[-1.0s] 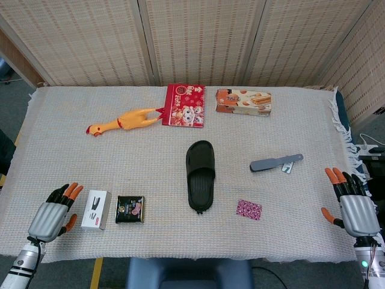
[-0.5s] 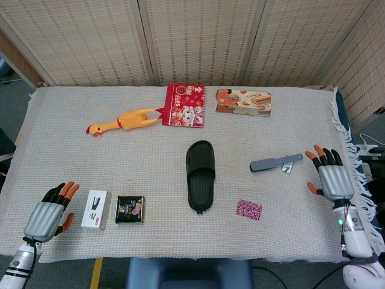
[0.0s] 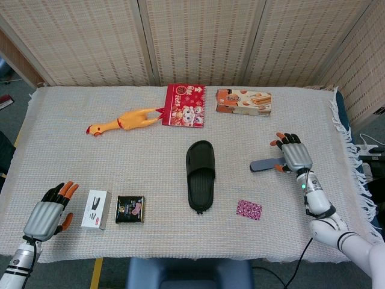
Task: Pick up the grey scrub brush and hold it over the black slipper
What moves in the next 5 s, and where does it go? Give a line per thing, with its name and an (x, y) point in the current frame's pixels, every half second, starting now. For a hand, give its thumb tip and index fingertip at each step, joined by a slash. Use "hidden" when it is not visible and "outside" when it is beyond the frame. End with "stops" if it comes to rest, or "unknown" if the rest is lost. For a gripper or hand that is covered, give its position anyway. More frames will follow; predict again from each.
grey scrub brush: (276, 163) (276, 163) (276, 161) (279, 155) (272, 149) (232, 151) (218, 155) (232, 157) (221, 155) (233, 157) (229, 155)
right robot hand: (276, 166)/(271, 144) (270, 173)/(264, 153) (266, 169)/(266, 155) (268, 163)/(268, 149) (260, 156)/(260, 143) (222, 157)/(222, 145) (208, 161)/(208, 149) (220, 162)/(219, 149) (211, 161)/(208, 148) (221, 164)/(219, 151) (217, 163)/(214, 149)

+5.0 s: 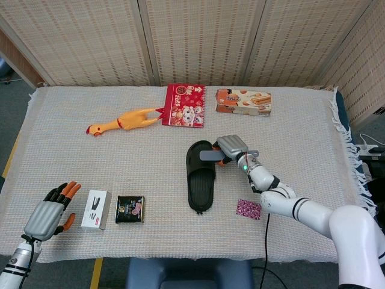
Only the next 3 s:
grey scrub brush: (229, 155) (238, 158) (272, 160) (284, 173) (289, 179) stops
right robot hand: (217, 163)/(214, 149) (226, 167)/(223, 153) (257, 168)/(255, 155) (270, 180)/(268, 167) (276, 188)/(273, 175) (282, 193)/(273, 160) (302, 200)/(304, 161)

